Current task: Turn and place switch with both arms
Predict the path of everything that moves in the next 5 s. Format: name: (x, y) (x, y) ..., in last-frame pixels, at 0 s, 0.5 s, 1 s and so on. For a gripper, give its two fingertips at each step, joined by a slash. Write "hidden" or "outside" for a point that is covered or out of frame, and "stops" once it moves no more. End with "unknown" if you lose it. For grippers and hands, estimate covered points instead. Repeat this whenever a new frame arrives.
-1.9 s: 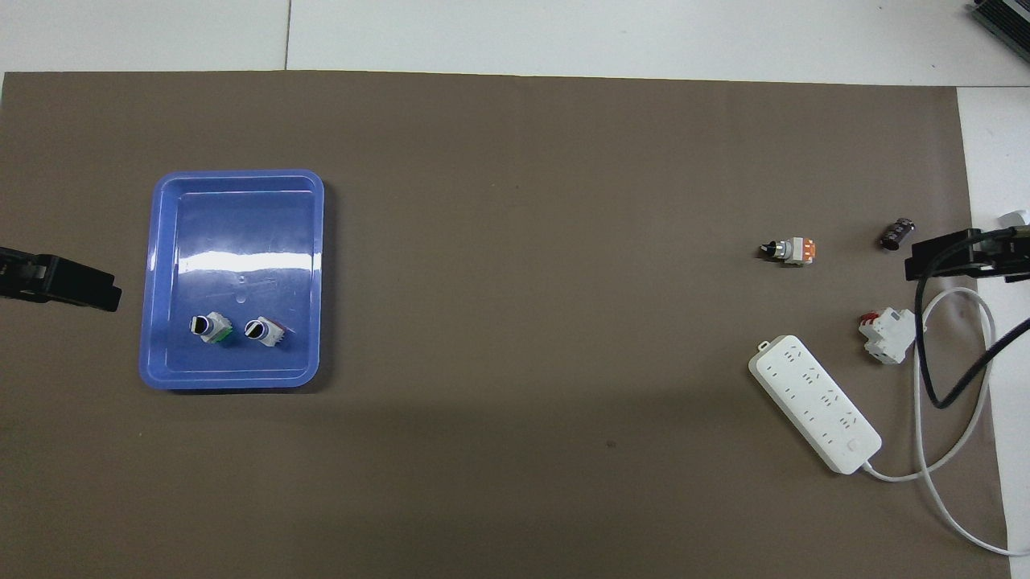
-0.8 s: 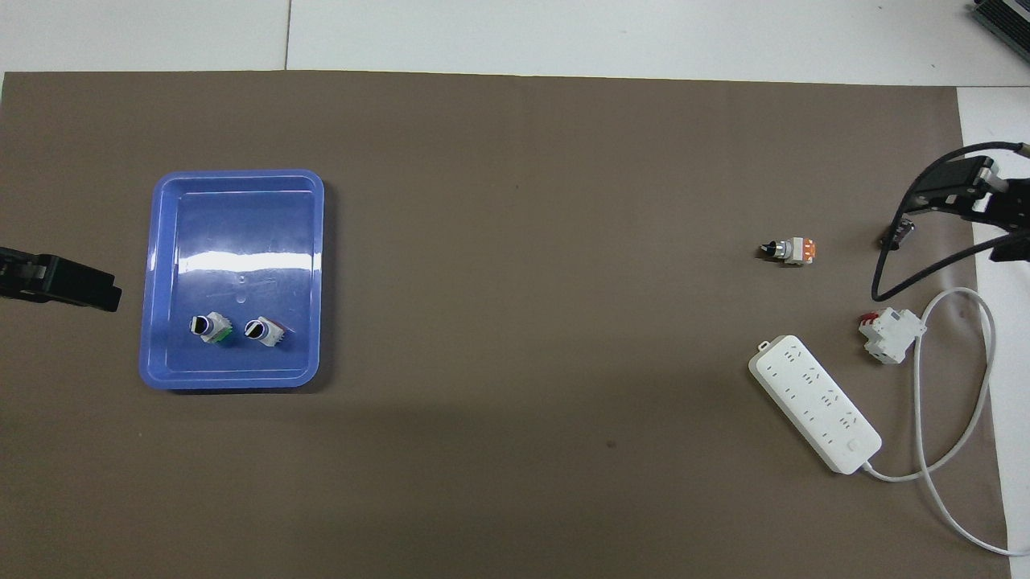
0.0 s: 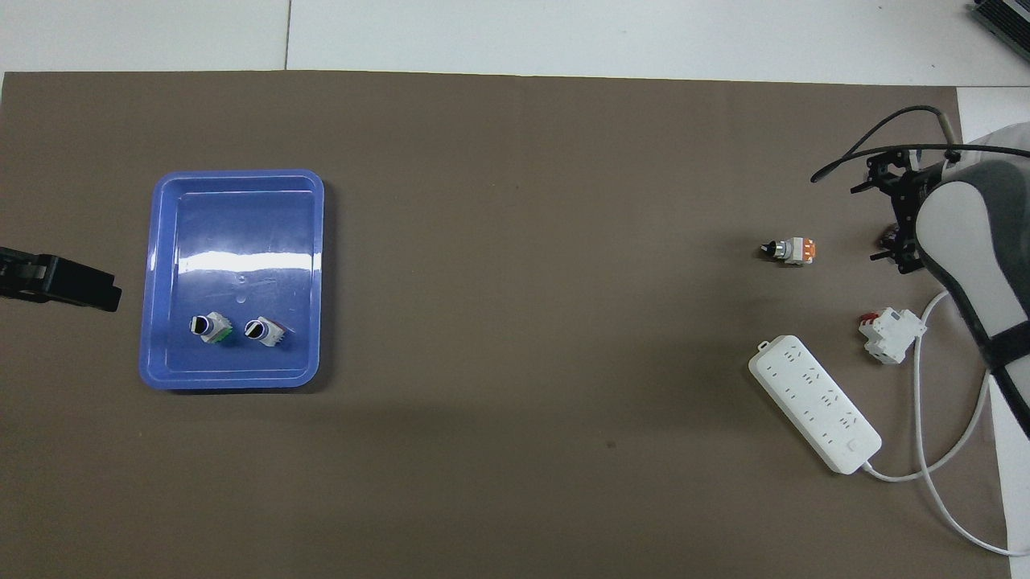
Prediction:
white rotary switch with orange base: (789, 251) (789, 251) (789, 251) (789, 251) (768, 235) (689, 209) (520, 230) (405, 271) stops
robot's left gripper: (107, 299)/(10, 287) (107, 299)/(10, 287) (107, 299)/(10, 287) (107, 299)/(10, 287) (107, 299)/(10, 287) (107, 299)/(10, 287) (128, 309)/(34, 296) (255, 276)/(189, 303) (332, 251)/(294, 309) (361, 241)/(337, 291) (367, 250)/(351, 285)
robot's right gripper: (873, 254)/(855, 193) (826, 283)/(808, 232) (815, 276)/(799, 225) (797, 275)/(782, 233) (782, 258)/(773, 236) (705, 219)/(702, 188) (494, 243)/(490, 208) (401, 299)/(394, 262) stops

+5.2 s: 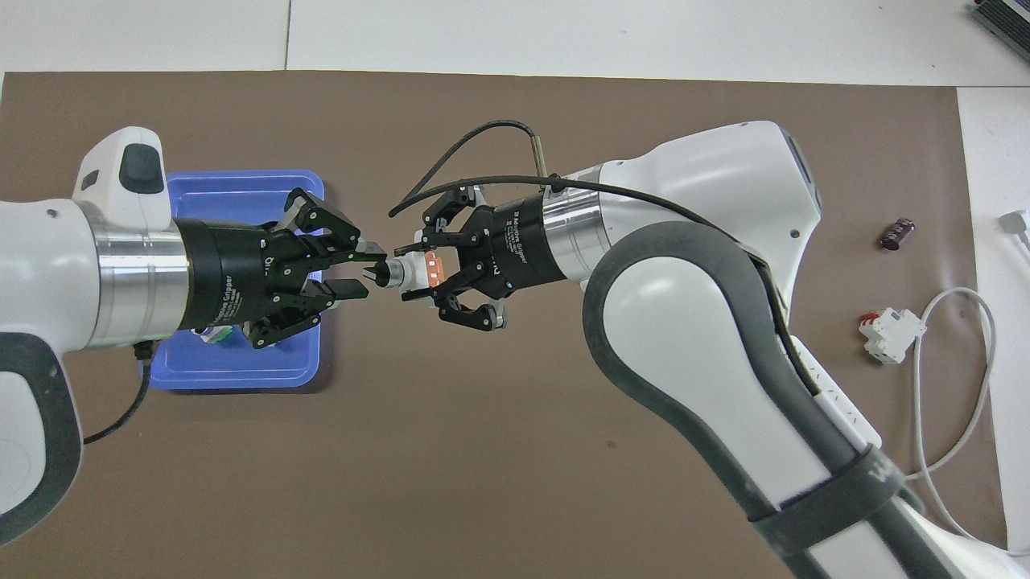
white rotary switch with orange base: (406, 272) (407, 270) (409, 269) (407, 271) (406, 273) (406, 274) (406, 276) (395, 279) (366, 280) (299, 250) (264, 221)
robot's left gripper: (376, 250)/(360, 285) (383, 255)/(371, 279) (377, 262)/(373, 270) (378, 265)/(371, 267) (379, 271)/(372, 267) (378, 273)/(372, 269) (378, 275)/(372, 271) (375, 283)/(369, 278) (347, 279)/(340, 274) (281, 249)/(274, 244) (250, 214)/(244, 210)
robot's right gripper: (406, 294)/(400, 257) (407, 293)/(401, 255) (409, 292)/(403, 255) (407, 294)/(401, 256) (407, 296)/(400, 258) (407, 297)/(400, 259) (406, 299)/(400, 261) (435, 317)/(420, 257) (609, 297)/(570, 214) (800, 239)/(733, 195) (924, 217)/(839, 200)

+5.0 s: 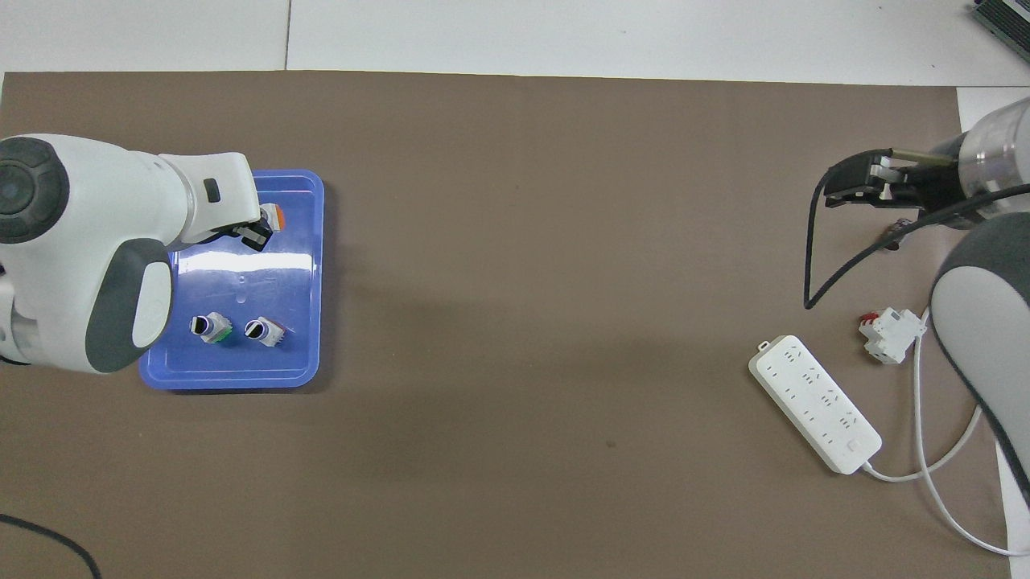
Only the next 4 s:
white rotary switch with orange base: (264, 219) (266, 249) stops
robot's left gripper: (252, 215)/(245, 211) (255, 241)/(249, 237) (253, 262)/(208, 229) (188, 283)/(122, 249) (98, 270)/(14, 244) (82, 261)/outside (83, 273)/outside (84, 278)/outside (104, 291)/(10, 281)
robot's right gripper: (916, 215)/(831, 197) (962, 260)/(879, 243) (983, 278)/(896, 261) (974, 278)/(887, 263) (973, 279)/(887, 263) (973, 279)/(887, 263) (973, 279)/(887, 263) (980, 279)/(894, 262) (989, 275)/(903, 257)

